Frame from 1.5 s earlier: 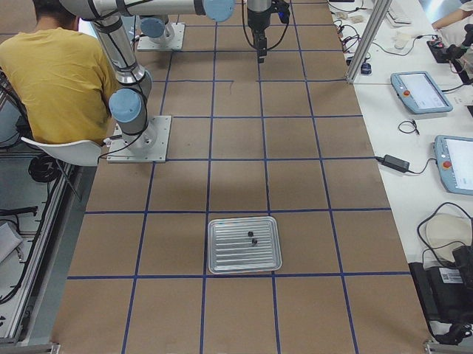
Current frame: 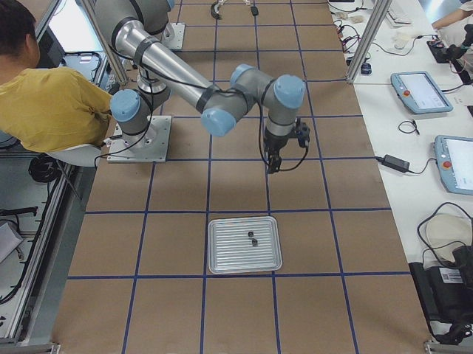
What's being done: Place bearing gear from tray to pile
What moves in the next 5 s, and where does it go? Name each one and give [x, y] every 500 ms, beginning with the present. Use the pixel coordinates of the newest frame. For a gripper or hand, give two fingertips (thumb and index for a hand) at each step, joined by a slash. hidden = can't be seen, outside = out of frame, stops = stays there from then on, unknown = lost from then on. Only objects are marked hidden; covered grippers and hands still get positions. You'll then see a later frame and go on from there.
small black bearing gear: [251, 234] hidden hidden hidden hidden [248, 238] [249, 237] [255, 225] [270, 178] [262, 137] [254, 96]
human hand on the left: outside outside outside outside outside outside outside [22, 39]/[18, 31] [30, 38]/[27, 29] stops
robot's right gripper: [267, 152]/[270, 173] [261, 204]/[257, 226] [259, 225]/[251, 246] [256, 225]/[249, 244] [255, 226]/[248, 243] [252, 229]/[248, 239] [251, 231]/[249, 236] [257, 224]/[255, 229] [275, 169]/[273, 174] [273, 97]/[273, 101] [253, 66]/[253, 69]

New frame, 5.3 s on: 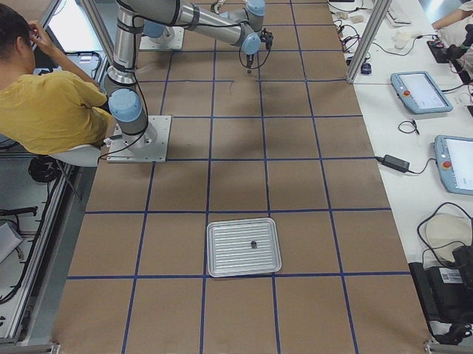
small black bearing gear: [249, 72] [248, 75] hidden hidden hidden hidden [248, 75] [248, 75] [256, 53] [265, 29] hidden
small black bearing gear: [253, 244] [253, 244] [253, 244] [253, 244] [253, 244] [253, 244] [253, 244] [253, 244] [257, 246] [262, 247] [281, 198]
robot's left gripper: outside outside/[247, 0] [256, 12]/[253, 21] [258, 42]/[254, 52] [256, 64]/[250, 74] [255, 69]/[249, 78] [252, 71]/[248, 77] [250, 72]/[247, 76] [253, 69]/[252, 71] [267, 27]/[266, 29] outside
robot's right gripper: [248, 63]/[248, 66] [256, 62]/[257, 74] [274, 87]/[275, 102] [276, 137]/[280, 156] [259, 201]/[264, 224] [255, 230]/[260, 252] [254, 234]/[258, 252] [254, 237]/[257, 250] [255, 240]/[256, 247] [257, 236]/[258, 242] [277, 192]/[277, 197]

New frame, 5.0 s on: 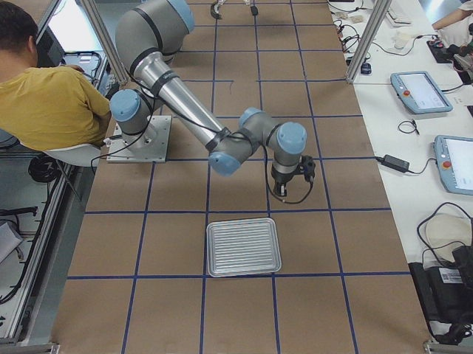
small black bearing gear: [282, 195] [283, 115] [265, 88] [246, 66] [245, 68] stops
robot's left gripper: outside outside/[244, 1] [241, 3]/[241, 5] [241, 2]/[241, 5] outside/[243, 4] outside/[260, 8] [267, 20]/[262, 29] [258, 43]/[251, 52] [251, 57]/[245, 66] [249, 62]/[243, 71] [247, 65]/[243, 71]
robot's right gripper: [278, 188]/[278, 194] [284, 113]/[284, 117] [261, 63]/[260, 67] [247, 63]/[247, 66] [257, 61]/[256, 72] [270, 57]/[269, 73] [258, 35]/[258, 51] [251, 39]/[254, 54] [250, 46]/[253, 60] [254, 48]/[257, 62] [253, 47]/[257, 61]

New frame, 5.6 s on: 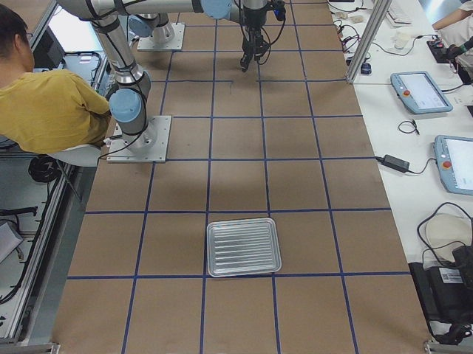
robot's left gripper: [246, 68]/[244, 70] [256, 51]/[254, 53] [262, 7]/[262, 9] outside [243, 4]/[243, 6] [241, 6]/[241, 8] [240, 5]/[240, 7] [240, 2]/[241, 8] outside/[246, 2] outside outside

